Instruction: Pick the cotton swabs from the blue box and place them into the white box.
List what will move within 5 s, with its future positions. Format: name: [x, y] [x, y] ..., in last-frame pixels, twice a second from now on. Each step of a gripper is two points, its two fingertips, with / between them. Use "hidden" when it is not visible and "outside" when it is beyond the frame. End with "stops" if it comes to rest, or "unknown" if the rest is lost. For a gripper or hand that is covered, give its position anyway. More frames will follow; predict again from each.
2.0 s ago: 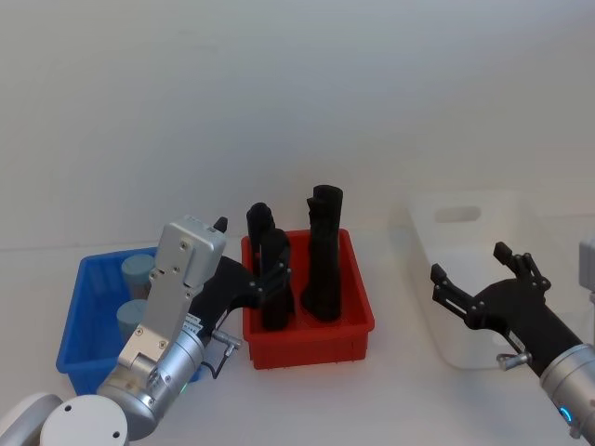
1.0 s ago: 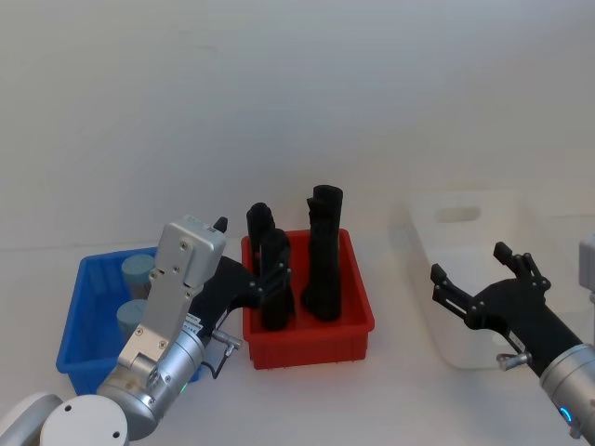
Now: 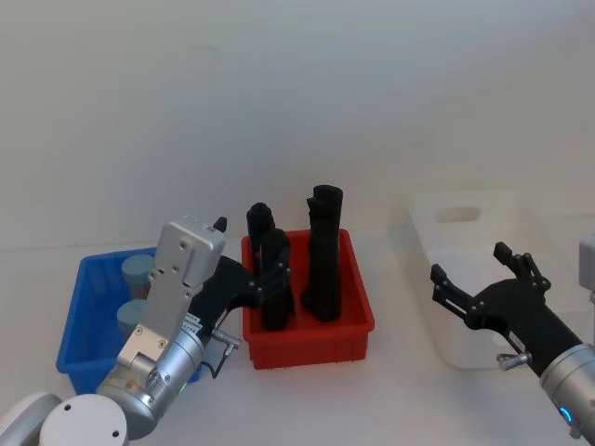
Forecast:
cotton swab jar with blue lid: [138, 327] hidden hidden hidden [138, 327] [138, 327] [138, 327] [138, 327] [138, 327] [138, 326] [144, 311]
robot's left gripper: [215, 235]/[275, 263] [206, 240]/[264, 265] [178, 258]/[236, 278] [135, 279]/[193, 291] [115, 293]/[171, 299] [113, 300]/[166, 303] [104, 306]/[157, 309] [94, 313]/[147, 315] [94, 322]/[146, 323] [104, 322]/[143, 322] [113, 311]/[147, 312]

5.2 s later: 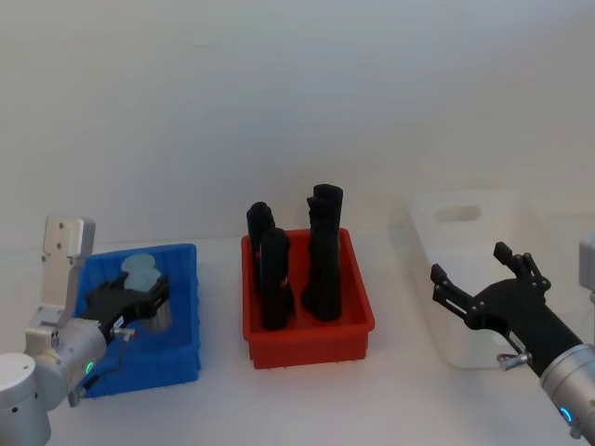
cotton swab jar with blue lid: [149, 301] [178, 265] [206, 259] [235, 253] [264, 247] [268, 246] stops
robot's left gripper: [118, 294]/[153, 297] [147, 251]/[182, 259] [187, 233]/[222, 246] [223, 225]/[258, 241] [237, 223]/[272, 240] [241, 222]/[276, 240] stops
robot's right gripper: [427, 281]/[487, 259] [427, 281]/[487, 259] [427, 281]/[487, 259] [427, 281]/[487, 259] [427, 281]/[487, 259] [427, 281]/[487, 259] [424, 282]/[483, 259] [366, 290]/[422, 260] [299, 292]/[352, 257] [260, 294]/[310, 257] [242, 291]/[291, 256]

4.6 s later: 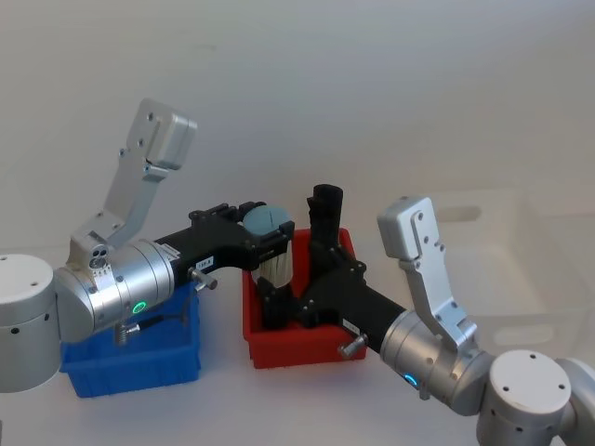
cotton swab jar with blue lid: [270, 246] [270, 246] [269, 246] [266, 244] [275, 242] [338, 230] [401, 218] [474, 214] [510, 223] [501, 260] [492, 311]
robot's right gripper: [254, 294]/[304, 258] [240, 290]/[289, 255] [238, 281]/[273, 256] [236, 277]/[266, 256] [243, 272]/[274, 252] [287, 259]/[320, 243] [363, 243]/[398, 231] [447, 234]/[483, 227] [476, 243]/[511, 239] [475, 263]/[509, 261] [463, 271]/[513, 268]

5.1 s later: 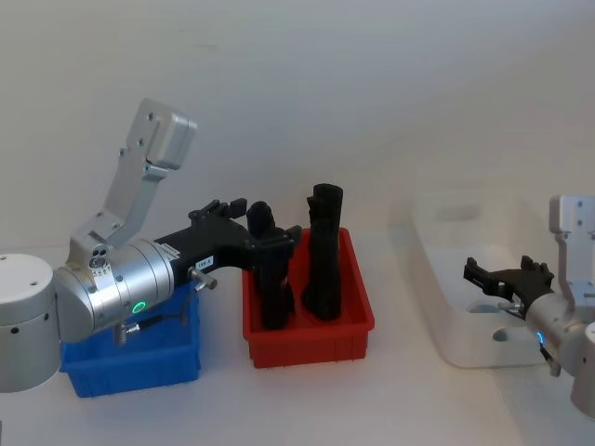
robot's left gripper: [234, 218]/[285, 245] [234, 218]/[285, 245] [234, 218]/[285, 245] [233, 218]/[285, 245] [227, 222]/[280, 250] [220, 228]/[277, 256] [215, 234]/[275, 263] stops
robot's right gripper: [462, 271]/[513, 268] [463, 261]/[514, 259] [469, 241]/[523, 237] [472, 235]/[527, 230] [464, 244]/[521, 235] [446, 262]/[504, 246] [428, 280]/[487, 258] [427, 280]/[487, 259] [427, 281]/[487, 259] [420, 283]/[477, 261] [399, 276]/[451, 253]

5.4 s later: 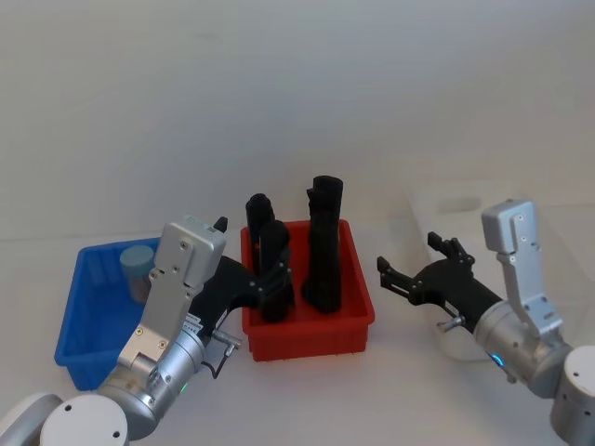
black roll of bags: [323, 264] [323, 264] [323, 264] [323, 264] [323, 264] [323, 264] [322, 257] [326, 241] [338, 212] [350, 183] [416, 168]
robot's right gripper: [375, 272]/[424, 248] [351, 273]/[395, 248] [332, 269]/[373, 244] [317, 264]/[356, 239] [307, 261]/[346, 236] [303, 254]/[333, 235] [307, 245]/[325, 234] [313, 230]/[328, 222] [317, 198]/[330, 191] [340, 169]/[355, 163] [407, 148]/[424, 144]

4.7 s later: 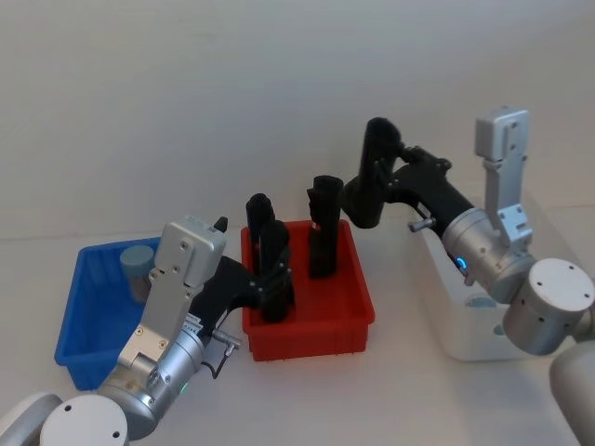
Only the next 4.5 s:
cotton swab jar with blue lid: [486, 316] [486, 316] [486, 316] [486, 316] [480, 315] [467, 313] stops
black roll of bags: [373, 174] [445, 164] [506, 184] [520, 210] [518, 238] [506, 266] [504, 269] stops
robot's right gripper: [362, 159]/[378, 153] [441, 146]/[460, 142] [500, 165]/[519, 162] [515, 191]/[534, 188] [513, 207]/[547, 203] [502, 207]/[562, 199] [502, 204]/[562, 196] stops

